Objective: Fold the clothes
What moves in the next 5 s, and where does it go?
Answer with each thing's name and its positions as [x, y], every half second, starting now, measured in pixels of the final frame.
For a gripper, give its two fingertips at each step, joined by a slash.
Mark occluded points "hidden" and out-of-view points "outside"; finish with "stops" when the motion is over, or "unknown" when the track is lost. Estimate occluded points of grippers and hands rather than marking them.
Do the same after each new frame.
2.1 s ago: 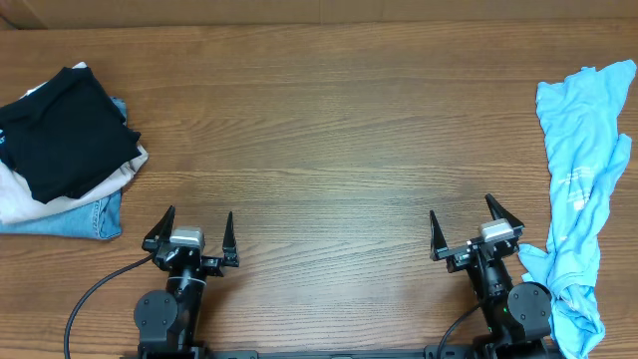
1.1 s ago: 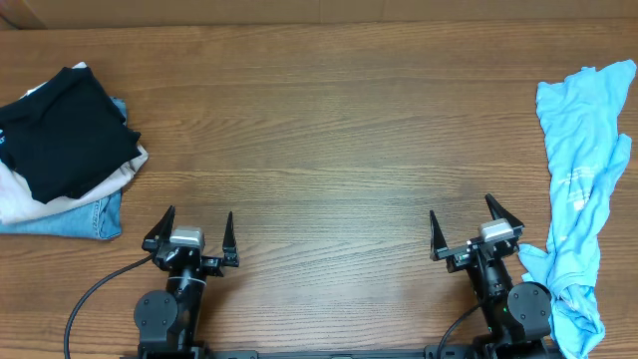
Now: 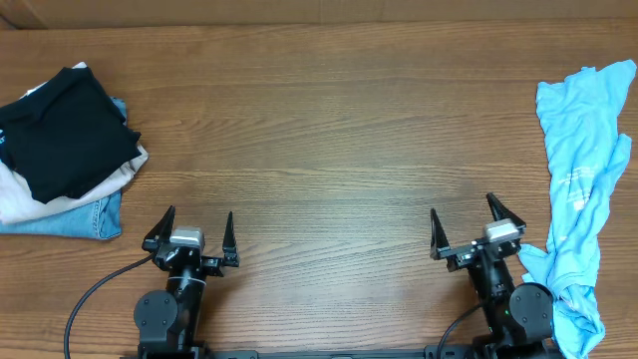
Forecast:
light blue t-shirt: [580, 191] [580, 191] [580, 191] [580, 191] [580, 191] [580, 191] [580, 191] [567, 187] [530, 171] [464, 142] [456, 147]
robot's left gripper: [174, 208]/[229, 213] [173, 209]/[227, 213] [167, 213]/[222, 215] [163, 205]/[219, 204] [174, 204]/[226, 199] [176, 205]/[227, 198] [176, 205]/[227, 198] [176, 203]/[227, 196] [175, 198]/[226, 192] [175, 197]/[226, 190] [181, 177]/[231, 173]
robot's right gripper: [434, 210]/[488, 195] [438, 210]/[490, 201] [470, 206]/[526, 208] [466, 188]/[521, 196] [477, 184]/[523, 204] [511, 222]/[547, 255] [513, 233]/[536, 255] [524, 246]/[525, 246] [430, 155]/[430, 155] [365, 128]/[365, 128] [362, 102]/[363, 101]

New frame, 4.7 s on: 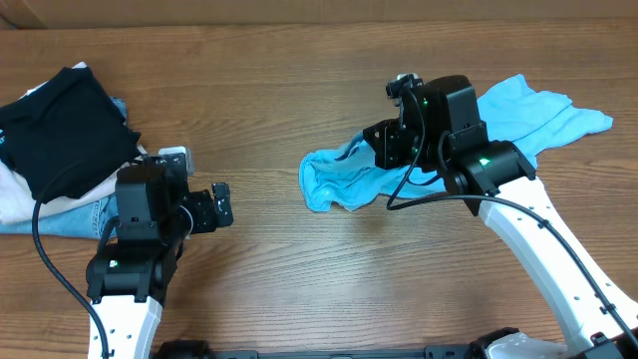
light blue t-shirt: [459, 147] [454, 148] [450, 149] [447, 150] [437, 148] [413, 146] [358, 148] [325, 149] [325, 149] [323, 151] [306, 164]
robot's left gripper: [175, 194]/[225, 187] [187, 170]/[236, 168] [254, 185]/[296, 185] [309, 200]/[346, 187] [327, 186]/[327, 185] [229, 143]/[230, 142] [267, 182]/[299, 163] [342, 197]/[377, 184] [352, 194]/[362, 187] [336, 201]/[336, 201] [232, 213]/[232, 213]
robot's right gripper: [367, 135]/[367, 135] [345, 77]/[372, 69] [401, 137]/[448, 146] [472, 135]/[520, 161] [477, 141]/[524, 167] [479, 142]/[527, 168] [479, 153]/[527, 180] [473, 154]/[522, 178] [473, 155]/[522, 178] [473, 155]/[522, 178] [469, 171]/[518, 193]

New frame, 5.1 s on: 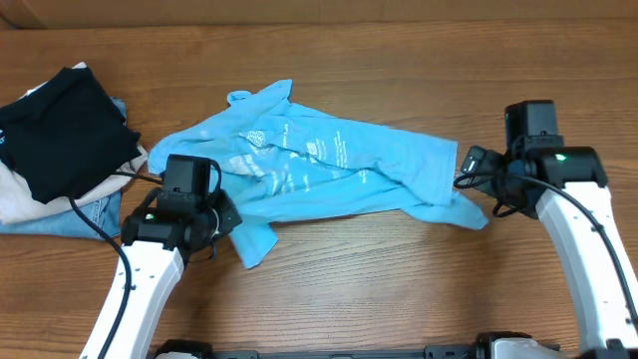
light blue t-shirt: [302, 168] [300, 169] [300, 169] [298, 167] [297, 166] [297, 166] [297, 166] [297, 166] [297, 166] [298, 166] [327, 145]
robot's left gripper: [223, 218]/[223, 218] [216, 221]/[216, 221] [215, 221]/[216, 221] [201, 226]/[201, 226] [200, 226]/[200, 226] [200, 226]/[200, 226] [199, 226]/[199, 226] [199, 226]/[199, 226] [199, 226]/[199, 226] [199, 226]/[199, 226] [170, 160]/[170, 160]
robot's right gripper: [466, 175]/[515, 196] [434, 183]/[474, 195] [436, 180]/[437, 181] [484, 107]/[510, 117] [458, 158]/[489, 170] [452, 158]/[453, 159] [447, 113]/[470, 120] [445, 158]/[470, 166] [450, 167]/[462, 170] [457, 180]/[457, 180] [540, 117]/[540, 117]

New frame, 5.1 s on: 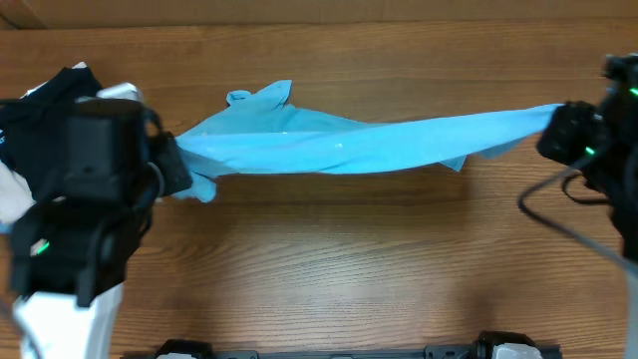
light blue t-shirt: [334, 140] [324, 186] [328, 171] [324, 55] [334, 65] [339, 135] stops
robot's left gripper: [157, 150]/[158, 150] [41, 158]/[41, 158] [124, 74]/[124, 74] outside [190, 107]/[190, 107] [242, 217]/[242, 217] [229, 209]/[259, 209] [186, 190]/[215, 181] [200, 236]/[222, 227] [219, 241]/[219, 241] [224, 269]/[224, 269]
robot's right gripper: [560, 115]/[560, 115] outside [574, 59]/[574, 59] outside [562, 117]/[562, 117] [536, 188]/[536, 188] [544, 189]/[544, 189] stops

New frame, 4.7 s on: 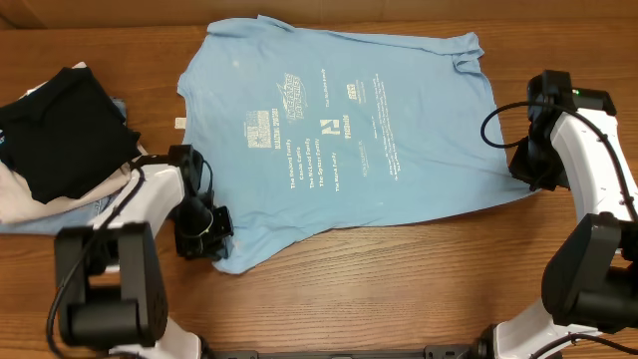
light blue t-shirt: [338, 136] [335, 138] [334, 140] [334, 140] [334, 140] [334, 140] [334, 140] [333, 141] [331, 140] [329, 145] [328, 155]
robot's left gripper: [225, 256]/[225, 256] [216, 275]/[232, 268] [207, 271]/[233, 258] [219, 276]/[234, 268] [219, 272]/[237, 262] [203, 257]/[224, 247] [210, 258]/[224, 251] [221, 253]/[221, 253] [190, 232]/[190, 232] [163, 241]/[163, 240] [150, 233]/[150, 233]
robot's right gripper: [543, 187]/[544, 188] [538, 187]/[539, 187] [537, 187]/[538, 187] [535, 187]/[536, 187] [535, 187]/[537, 187] [535, 186]/[537, 186] [535, 187]/[536, 187] [535, 187]/[536, 187] [529, 187]/[529, 187] [561, 194]/[562, 194] [570, 202]/[570, 203]

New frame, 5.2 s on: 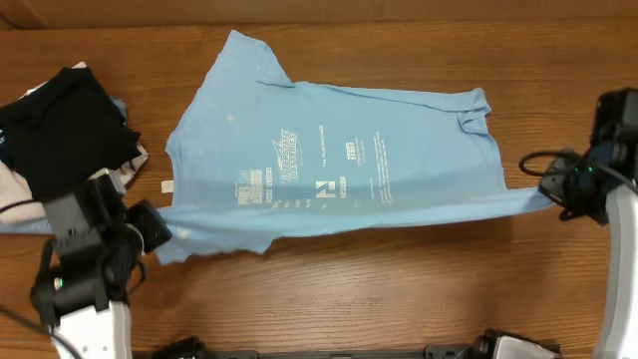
light blue t-shirt: [327, 159] [326, 154] [325, 150] stops
robot's left gripper: [151, 218]/[151, 218] [170, 178]/[171, 178] [178, 165]/[178, 165] [181, 154]/[181, 154] [186, 153]/[186, 153] [186, 151]/[193, 147] [189, 180]/[203, 173] [193, 187]/[206, 179] [197, 190]/[213, 180] [206, 194]/[228, 184] [202, 206]/[226, 196]
robot's right gripper: [561, 196]/[561, 196] [529, 169]/[529, 169] [515, 163]/[516, 163] [514, 160]/[515, 160] [513, 162]/[514, 163] [514, 161]/[514, 161] [512, 161]/[517, 163] [511, 159]/[518, 162] [508, 163]/[518, 168] [503, 167]/[516, 174] [498, 173]/[515, 181]

